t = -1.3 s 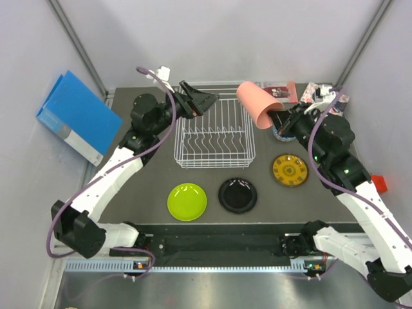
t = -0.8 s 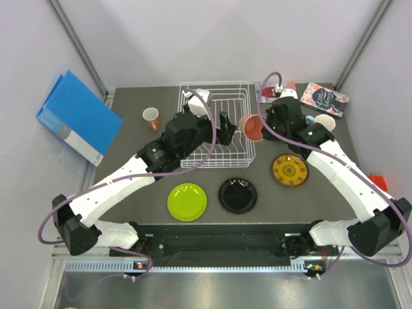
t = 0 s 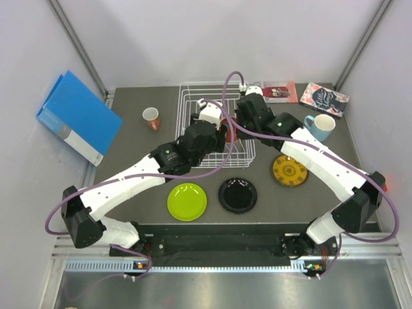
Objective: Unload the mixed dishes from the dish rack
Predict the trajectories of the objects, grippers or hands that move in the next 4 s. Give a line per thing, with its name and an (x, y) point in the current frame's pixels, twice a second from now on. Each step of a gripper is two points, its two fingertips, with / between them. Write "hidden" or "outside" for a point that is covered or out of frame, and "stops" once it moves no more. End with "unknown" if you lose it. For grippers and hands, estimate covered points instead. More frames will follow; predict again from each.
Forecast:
large pink cup: (230, 130) (227, 130) (192, 110) (141, 106) (135, 123) (141, 127) stops
robot's left gripper: (207, 130)/(224, 135) (215, 126)/(216, 126) (180, 110)/(180, 110) (129, 108)/(130, 107) (125, 128)/(125, 128) (131, 132)/(132, 132) (127, 138)/(136, 130) (114, 117)/(128, 102) (166, 134)/(190, 129)
robot's right gripper: (238, 131)/(239, 131) (235, 132)/(238, 131) (240, 118)/(266, 118) (242, 130)/(266, 131) (236, 138)/(259, 139) (236, 142)/(259, 142) (236, 143)/(258, 142) (234, 144)/(257, 143) (242, 141)/(266, 141)

